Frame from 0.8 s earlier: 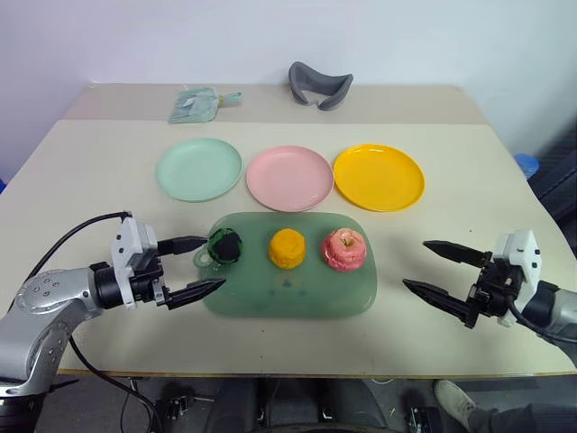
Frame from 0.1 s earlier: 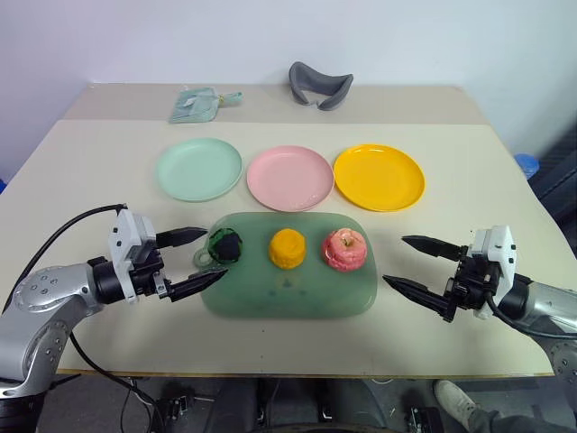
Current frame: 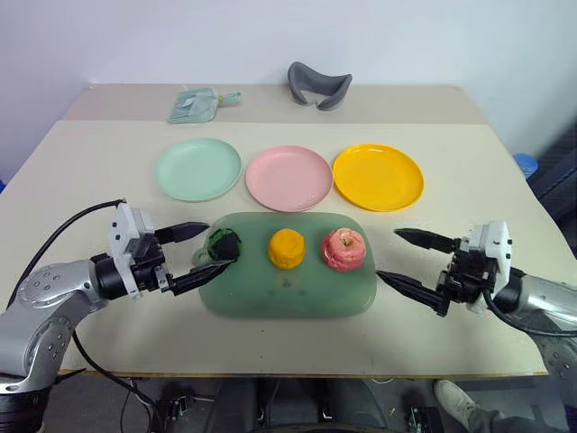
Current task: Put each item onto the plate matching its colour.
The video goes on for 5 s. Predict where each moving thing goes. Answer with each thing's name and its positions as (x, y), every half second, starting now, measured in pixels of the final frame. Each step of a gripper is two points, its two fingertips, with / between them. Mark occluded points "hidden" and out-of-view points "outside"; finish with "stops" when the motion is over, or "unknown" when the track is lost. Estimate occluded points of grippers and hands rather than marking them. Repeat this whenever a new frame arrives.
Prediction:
dark green and black ball: (225, 245) (225, 242) (225, 239) (221, 222) (188, 159) (178, 177) (176, 181) (176, 181) (176, 181) (166, 184) (169, 183)
peeled orange: (287, 248) (287, 248) (287, 248) (287, 248) (287, 248) (284, 248) (284, 248) (284, 248) (265, 225) (386, 123) (376, 150)
left gripper: (210, 225)/(232, 262) (211, 228)/(232, 256) (212, 230)/(233, 251) (208, 220)/(229, 233) (177, 160)/(199, 160) (178, 169)/(218, 178) (206, 235)/(223, 276) (213, 242)/(229, 282) (216, 239)/(234, 278) (231, 214)/(255, 250) (230, 217)/(254, 254)
right gripper: (393, 231)/(375, 272) (375, 226)/(360, 270) (356, 221)/(344, 268) (342, 212)/(330, 261) (338, 188)/(321, 232) (333, 188)/(313, 227) (300, 207)/(288, 246) (290, 229)/(284, 266) (270, 207)/(261, 236) (398, 116)/(377, 128) (399, 139)/(373, 154)

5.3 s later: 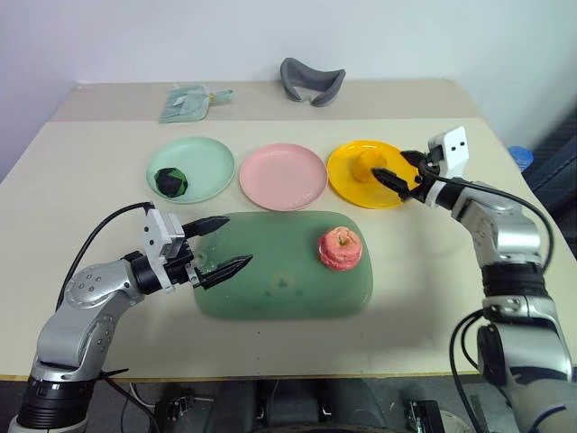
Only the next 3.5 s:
pink apple: (340, 248) (342, 248) (343, 249) (342, 248) (325, 212) (295, 176) (284, 181) (285, 181)
left gripper: (230, 218)/(253, 256) (236, 223)/(254, 264) (237, 225)/(253, 266) (235, 226)/(252, 268) (223, 201)/(252, 231) (207, 191)/(244, 212) (202, 202)/(239, 224) (193, 207)/(227, 235)
right gripper: (399, 152)/(371, 170) (370, 209)/(351, 239) (351, 227)/(333, 260) (349, 230)/(330, 257) (337, 195)/(314, 218) (310, 158)/(285, 178) (331, 162)/(305, 186) (402, 220)/(373, 250)

